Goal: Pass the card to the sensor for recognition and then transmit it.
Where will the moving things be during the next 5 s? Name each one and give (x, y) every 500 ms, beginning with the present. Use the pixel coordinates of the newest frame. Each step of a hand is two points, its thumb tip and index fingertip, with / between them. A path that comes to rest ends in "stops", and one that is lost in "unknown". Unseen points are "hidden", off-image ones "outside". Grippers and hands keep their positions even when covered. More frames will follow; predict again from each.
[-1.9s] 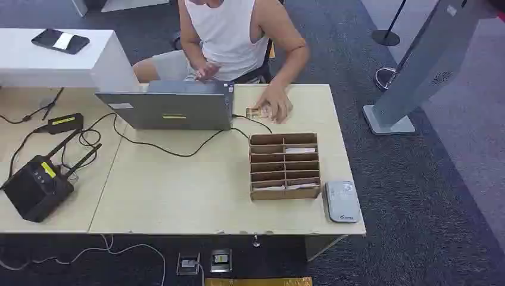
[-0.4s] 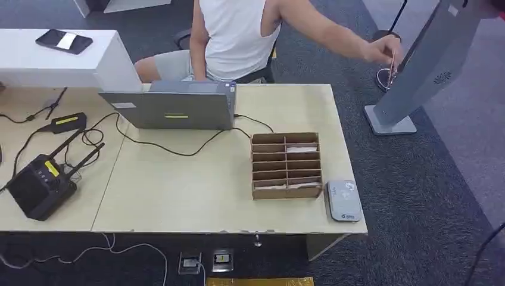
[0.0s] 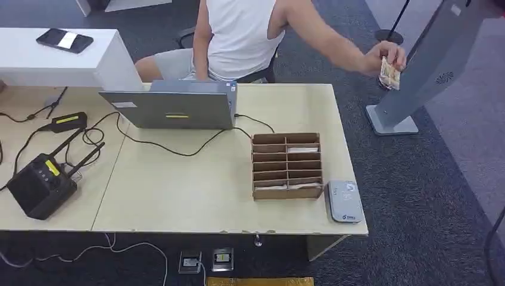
tan printed card: (389, 74) (448, 3) hidden hidden (382, 18) (374, 34) (366, 76) (360, 114) (352, 141) (349, 161) (351, 167)
robot hand: outside outside outside outside (383, 21)/(389, 10) (377, 36)/(381, 25) (369, 77)/(372, 66) (363, 115)/(365, 104) (354, 142)/(356, 132) (350, 163)/(352, 153) (352, 169)/(353, 160)
human hand on the right: (383, 63)/(391, 62) (430, 4)/(443, 2) (383, 9)/(392, 6) (378, 15)/(384, 9) (372, 20)/(376, 12) (305, 73)/(308, 73) (262, 114)/(266, 120) (261, 119)/(265, 125) stops

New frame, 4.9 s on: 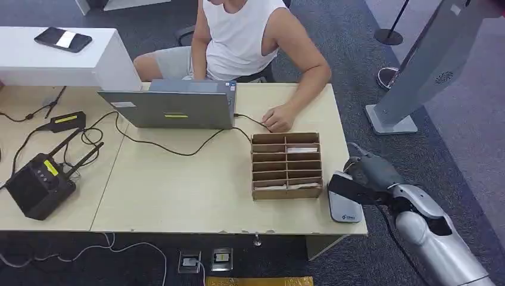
tan printed card: (350, 165) (355, 173) (360, 181) (357, 182) (353, 180) (351, 178) (356, 167) (376, 114) (385, 43) (356, 29) (292, 82)
robot hand: (351, 167)/(352, 158) (357, 175)/(358, 165) (362, 182)/(363, 173) (359, 184)/(359, 175) (354, 183)/(354, 174) (353, 181)/(352, 172) (358, 169)/(360, 158) (379, 115)/(383, 104) (388, 46)/(393, 34) (357, 33)/(362, 18) (334, 51)/(339, 19)
human hand on the right: (261, 120)/(265, 126) (261, 120)/(265, 126) (261, 120)/(265, 126) (261, 120)/(265, 126) (261, 120)/(265, 126) (261, 120)/(265, 125) (265, 117)/(268, 123) (310, 99)/(315, 113) (359, 49)/(367, 61) (348, 31)/(362, 38) (294, 81)/(303, 87)

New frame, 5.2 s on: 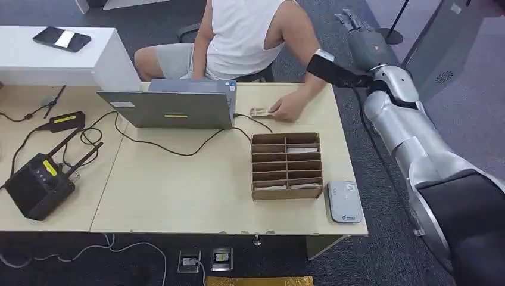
robot hand: (331, 57)/(336, 16) (306, 77)/(325, 21) (300, 116)/(313, 59) (299, 160)/(304, 107) (303, 182)/(305, 134) (311, 194)/(316, 152) (315, 202)/(314, 154) (311, 205)/(309, 157) (307, 206)/(305, 160) (306, 205)/(305, 160) (304, 199)/(304, 168)

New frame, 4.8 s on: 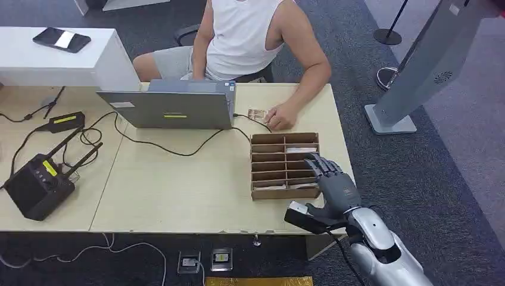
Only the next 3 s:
white card: (302, 186) (305, 189) (306, 188) (316, 158) (324, 78) (312, 70) (282, 101)
robot hand: (305, 205)/(305, 160) (302, 190)/(304, 180) (302, 189)/(304, 178) (312, 160)/(313, 149) (323, 79)/(324, 66) (313, 74)/(315, 61) (326, 76)/(328, 39)
human hand on the right: (265, 119)/(269, 125) (266, 119)/(269, 125) (265, 119)/(269, 125) (269, 115)/(272, 120) (313, 68)/(320, 78) (310, 70)/(318, 79) (283, 97)/(287, 104)

